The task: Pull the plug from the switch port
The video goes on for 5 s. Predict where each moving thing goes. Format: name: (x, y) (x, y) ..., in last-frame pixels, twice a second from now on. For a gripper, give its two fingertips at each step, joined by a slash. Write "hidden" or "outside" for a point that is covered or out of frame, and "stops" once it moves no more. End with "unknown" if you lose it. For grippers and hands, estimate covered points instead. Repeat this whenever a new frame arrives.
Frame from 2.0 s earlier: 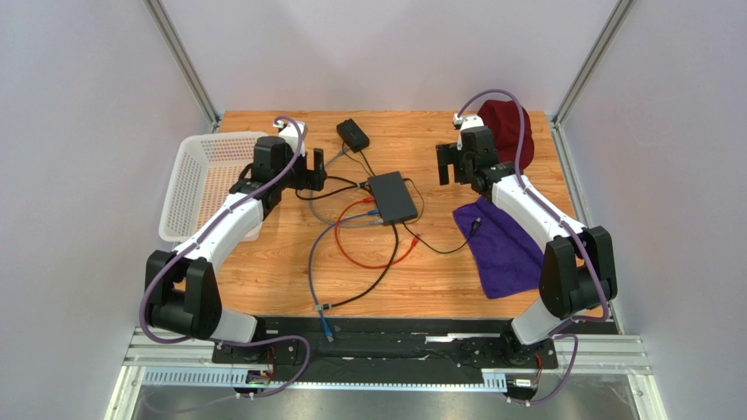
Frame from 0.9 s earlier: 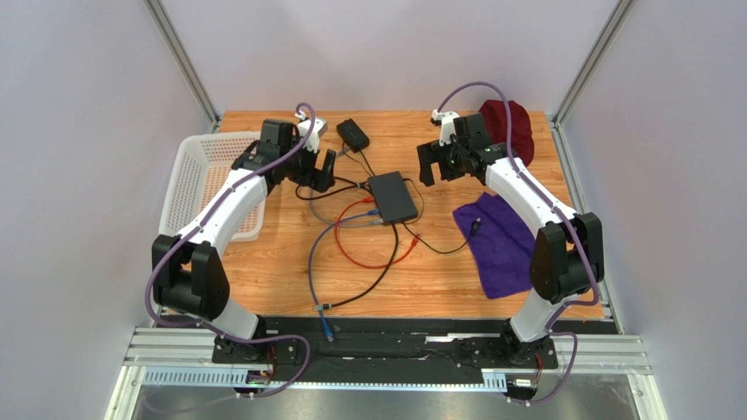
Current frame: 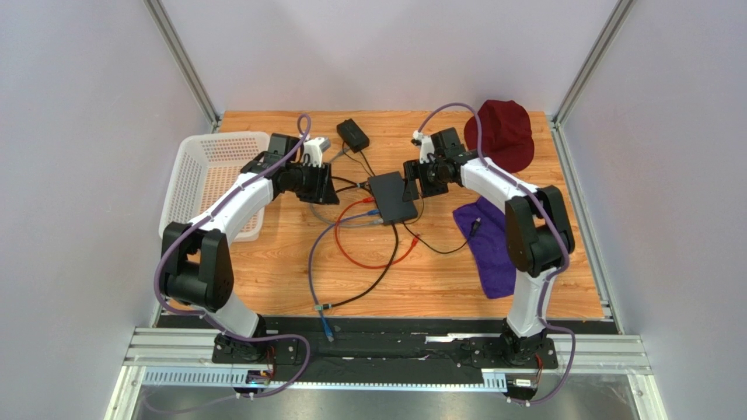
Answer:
black network switch: (392, 197) (392, 197) (381, 209) (375, 215) stops
black ethernet cable: (349, 233) (349, 233) (339, 242) stops
red ethernet cable: (371, 237) (371, 237) (362, 246) (357, 250) stops
blue ethernet cable: (330, 266) (330, 266) (321, 278) (313, 283) stops
grey ethernet cable: (335, 195) (335, 195) (327, 202) (322, 206) stops
robot's left gripper: (330, 201)/(338, 202) (333, 206)/(340, 208) (328, 209)/(336, 211) (321, 206)/(335, 209) (333, 167)/(344, 171) (345, 181)/(355, 181) (341, 178)/(354, 180) (344, 191)/(355, 192) (344, 194)/(356, 193) (344, 194)/(356, 194) (360, 193)/(360, 193)
robot's right gripper: (404, 199)/(422, 195) (400, 199)/(412, 197) (384, 219)/(395, 215) (383, 226)/(397, 218) (404, 171)/(416, 157) (402, 179)/(409, 162) (397, 194)/(401, 178) (390, 197)/(391, 185) (393, 199)/(392, 188) (391, 199)/(390, 192) (390, 199)/(390, 198)

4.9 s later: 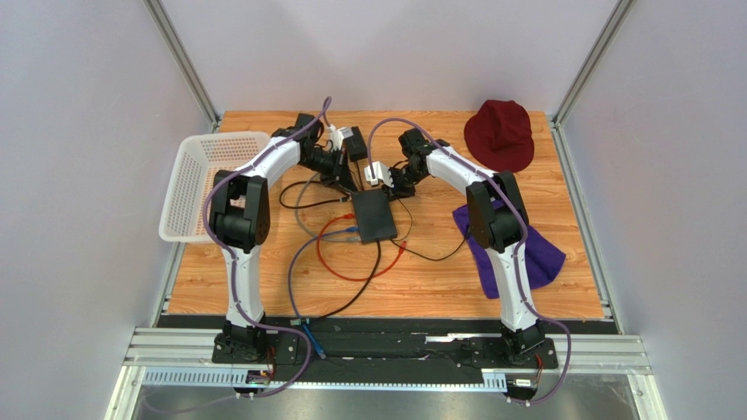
black network switch: (373, 216) (373, 216) (373, 216) (373, 216) (373, 215) (373, 213) (376, 211) (377, 210) (380, 205) stops
blue ethernet cable: (312, 284) (312, 284) (312, 284) (312, 284) (312, 283) (312, 282) (314, 281) (314, 279) (317, 273) stops
robot's left gripper: (358, 192)/(358, 192) (363, 201)/(363, 201) (361, 201)/(361, 201) (362, 201)/(362, 201) (363, 199)/(363, 199) (364, 196)/(364, 196) (365, 195)/(365, 195) (366, 196)/(366, 196) (366, 196)/(366, 196) (369, 197)/(369, 197) (374, 199)/(374, 199)
robot's right gripper: (390, 199)/(390, 198) (390, 199)/(390, 198) (390, 200)/(390, 199) (390, 199)/(390, 198) (390, 198)/(390, 197) (387, 196)/(387, 195) (390, 191)/(390, 190) (393, 191)/(393, 190) (396, 186)/(396, 185) (406, 190)/(406, 189) (417, 194)/(417, 193)

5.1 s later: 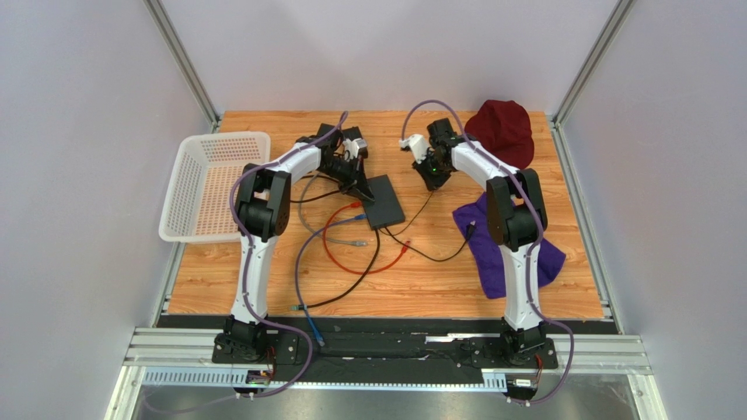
robot's left gripper: (374, 199)/(374, 199) (373, 191)/(373, 191) (337, 157)/(343, 153) (322, 154)/(334, 154) (321, 191)/(338, 190) (328, 200)/(340, 202) (328, 202)/(340, 203) (331, 196)/(343, 198) (332, 191)/(344, 193) (330, 163)/(343, 164) (337, 173)/(348, 172)
robot's right gripper: (431, 188)/(432, 188) (448, 186)/(465, 185) (427, 163)/(445, 158) (405, 167)/(427, 165) (392, 177)/(410, 176) (378, 192)/(394, 188) (379, 194)/(393, 189) (388, 194)/(402, 189) (390, 219)/(400, 212) (391, 169)/(399, 162) (380, 173)/(380, 173)

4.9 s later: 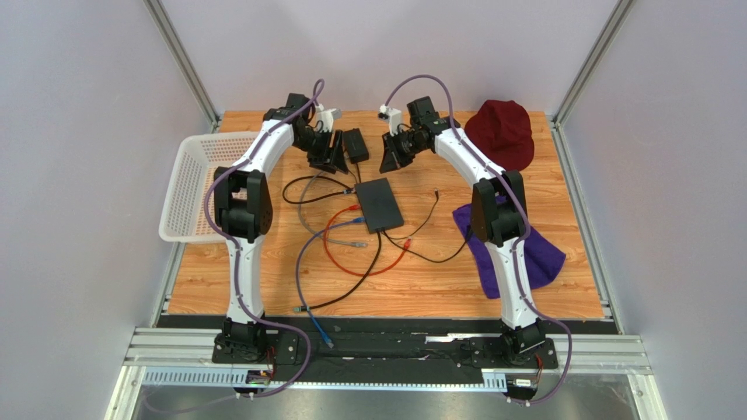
robot's left gripper: (336, 172)/(348, 172) (339, 175)/(348, 174) (340, 181)/(348, 179) (343, 188)/(351, 185) (345, 194)/(352, 192) (348, 194)/(354, 192) stops
robot's right gripper: (381, 171)/(381, 171) (376, 187)/(376, 187) stops

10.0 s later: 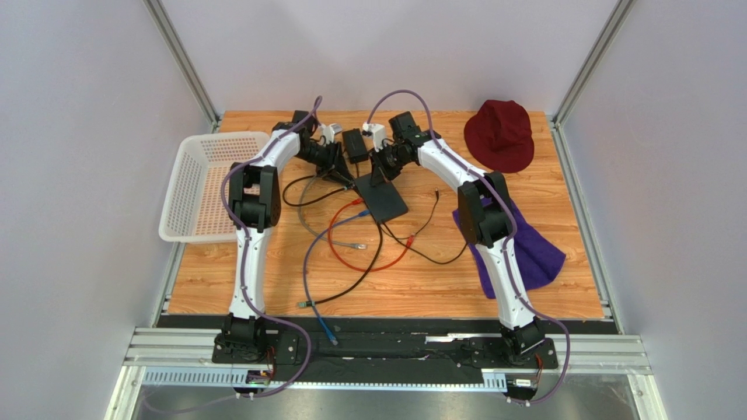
black ethernet cable: (336, 234) (336, 234) (336, 234) (336, 234) (336, 236) (335, 241) (335, 241) (335, 226) (333, 207) (326, 204) (323, 199)
robot's left gripper: (350, 183)/(354, 181) (351, 184)/(354, 182) (351, 187)/(355, 186) (352, 188)/(354, 186) (350, 189)/(353, 187) (343, 201)/(345, 199) (346, 192)/(347, 191) (335, 137)/(337, 137) (310, 38)/(313, 40) (293, 73)/(295, 76) (333, 120)/(334, 122)

